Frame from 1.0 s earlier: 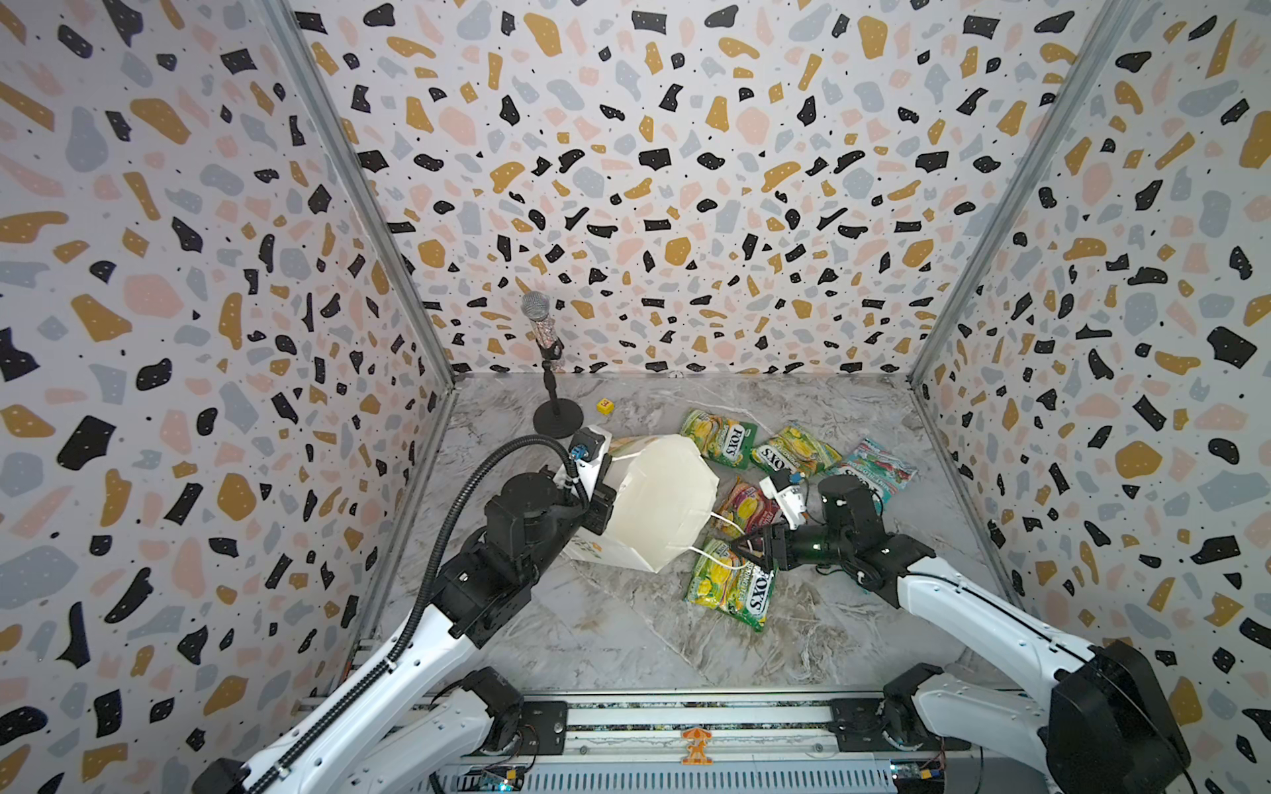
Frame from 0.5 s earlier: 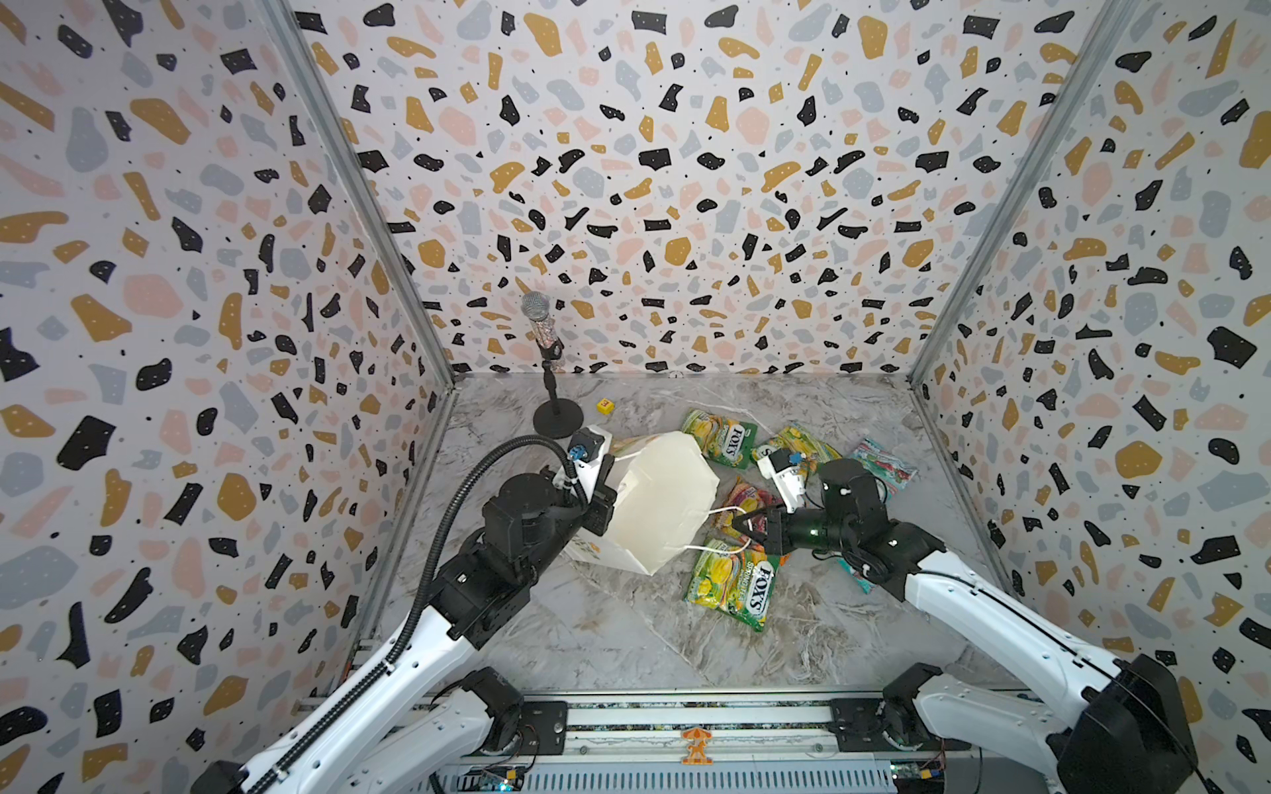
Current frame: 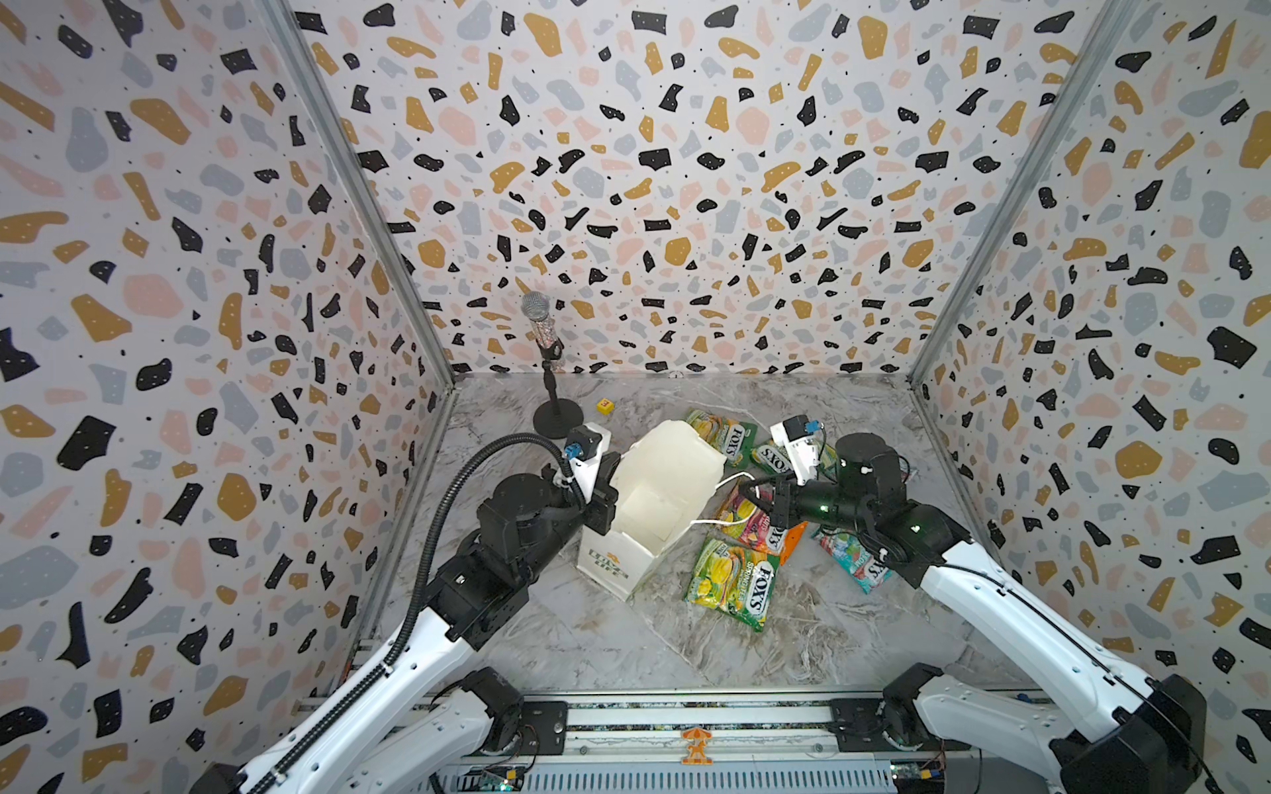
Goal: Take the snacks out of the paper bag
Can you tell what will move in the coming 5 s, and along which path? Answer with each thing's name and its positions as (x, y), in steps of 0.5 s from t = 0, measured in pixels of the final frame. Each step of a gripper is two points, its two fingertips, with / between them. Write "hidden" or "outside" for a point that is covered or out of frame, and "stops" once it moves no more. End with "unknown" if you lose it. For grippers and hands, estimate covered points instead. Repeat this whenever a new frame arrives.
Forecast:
robot's left gripper: (619, 457)/(621, 458) (621, 455)/(623, 456) (608, 446)/(636, 460) (582, 435)/(638, 462) (516, 426)/(583, 433) (443, 464)/(506, 434) (450, 513)/(509, 479) (431, 529)/(485, 494) (443, 521)/(497, 498) (468, 507)/(521, 494) (476, 501)/(529, 491)
robot's right gripper: (738, 489)/(739, 489) (738, 467)/(738, 467) (727, 466)/(744, 463) (741, 457)/(770, 448) (788, 447)/(824, 447) (834, 473)/(874, 484) (870, 493)/(909, 511) (881, 493)/(921, 509) (872, 489)/(913, 501) (853, 485)/(894, 490) (832, 487)/(881, 487)

